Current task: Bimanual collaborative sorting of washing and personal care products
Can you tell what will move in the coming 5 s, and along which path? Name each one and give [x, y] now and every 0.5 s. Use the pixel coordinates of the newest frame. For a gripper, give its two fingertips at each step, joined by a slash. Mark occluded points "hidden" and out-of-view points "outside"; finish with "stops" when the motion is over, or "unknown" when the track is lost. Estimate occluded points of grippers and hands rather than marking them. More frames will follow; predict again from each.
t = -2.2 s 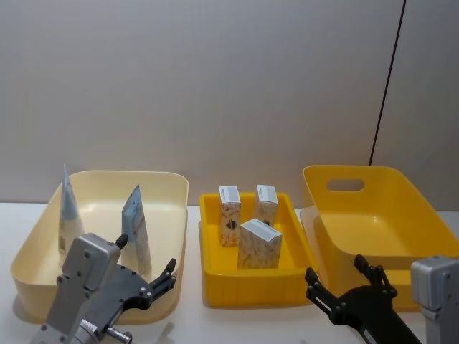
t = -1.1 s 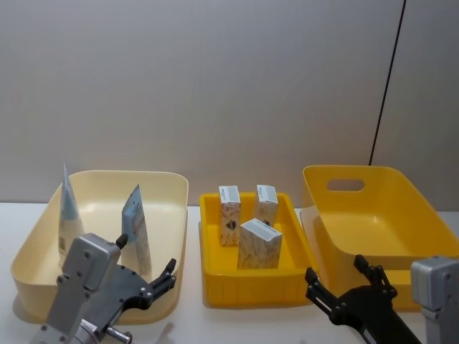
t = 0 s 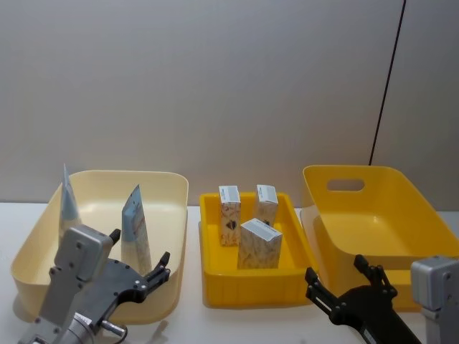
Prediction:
blue and white cleanser tube: [136, 234] [136, 234] [136, 234] [136, 234] [135, 234] [133, 232] [132, 215] [155, 199] [184, 183] [217, 198] [229, 205]
left gripper: [118, 231]/[168, 254] [99, 221]/[150, 239] [100, 214]/[148, 229] [110, 212]/[153, 225] [121, 214]/[150, 223] [130, 215]/[144, 220] [131, 193]/[144, 197] [154, 177]/[167, 182] [182, 163]/[195, 170] [219, 177]/[230, 184] [229, 183]/[241, 191]

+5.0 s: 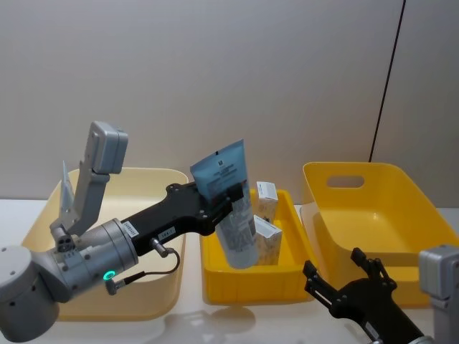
blue and white cleanser tube: [229, 205] [231, 207] [233, 208] [233, 209] [233, 210] [233, 211] [234, 211] [244, 211] [298, 188] [352, 166] [396, 150]
left gripper: [229, 183]/[241, 191] [232, 184]/[243, 192] [234, 185]/[246, 193] [235, 186]/[246, 194] [235, 188]/[246, 195] [234, 188]/[246, 196] [234, 187]/[247, 196] [220, 180]/[255, 203] [221, 179]/[256, 204] stops
right gripper: [308, 263]/[356, 251] [286, 266]/[332, 248] [264, 270]/[308, 244] [246, 263]/[289, 237] [229, 255]/[270, 229] [216, 247]/[253, 223] [218, 243]/[242, 227] [228, 242]/[252, 226] [279, 215]/[307, 204] [329, 188]/[361, 182] [370, 169]/[405, 166]

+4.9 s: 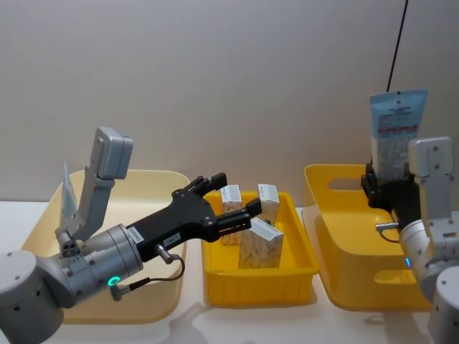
blue and white cleanser tube: [395, 148] [398, 157] [402, 167] [395, 187] [384, 216] [380, 224] [378, 227] [376, 229] stops
left gripper: [224, 178]/[259, 205] [224, 178]/[259, 205] [224, 178]/[259, 205] [224, 177]/[259, 204] [224, 175]/[259, 202] [224, 175]/[259, 202] [224, 177]/[259, 204] [223, 179]/[258, 206] [217, 183]/[253, 209] [191, 204]/[232, 225] [161, 221]/[204, 247]
right gripper: [369, 167]/[404, 164] [373, 178]/[408, 174] [377, 188]/[412, 184] [371, 200]/[411, 198] [361, 208]/[409, 207] [357, 205]/[407, 204] [356, 200]/[406, 199] [354, 194]/[404, 193] [348, 187]/[399, 187] [334, 217]/[383, 213] [316, 254]/[365, 244]

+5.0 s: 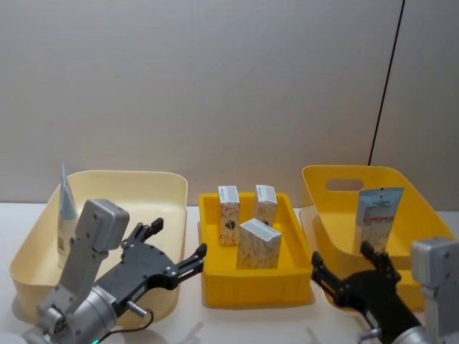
left gripper: [161, 221]/[204, 247] [132, 234]/[179, 258] [125, 236]/[173, 261] [125, 236]/[173, 261] [125, 236]/[173, 261] [125, 236]/[173, 261] [125, 236]/[173, 261] [125, 236]/[174, 261] [125, 235]/[174, 260] stops
right gripper: [316, 254]/[365, 244] [308, 270]/[357, 257] [308, 270]/[357, 257] [305, 269]/[354, 256] [299, 262]/[346, 247] [302, 249]/[348, 234] [292, 245]/[335, 228] [281, 243]/[321, 223] [272, 238]/[311, 218] [263, 233]/[301, 214] [257, 232]/[294, 215]

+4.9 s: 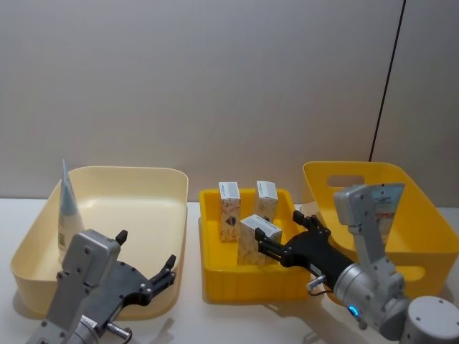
white and beige patterned soap box: [260, 249] [260, 249] [260, 249] [262, 246] [267, 235] [283, 200] [312, 159] [344, 154] [375, 158] [382, 171] [371, 190]
right gripper: [258, 231]/[296, 214] [254, 235]/[289, 219] [250, 240]/[282, 225] [256, 237]/[277, 227] [262, 224]/[284, 217] [281, 187]/[305, 181] [314, 148]/[339, 144] [345, 143]/[371, 140] [376, 147]/[403, 145] [381, 159]/[408, 157] [368, 177]/[396, 176]

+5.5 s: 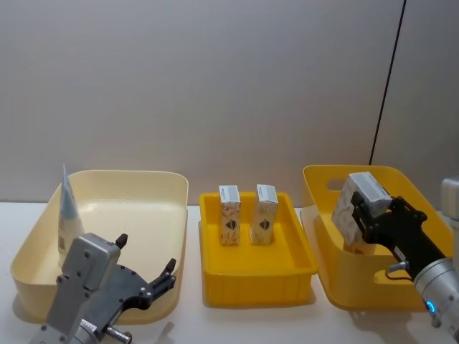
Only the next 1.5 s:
white and beige patterned soap box: [361, 209] [360, 252] [361, 259] [360, 261]
right gripper: [356, 196]/[384, 194] [354, 202]/[388, 196] [349, 206]/[397, 197] [354, 198]/[402, 191]

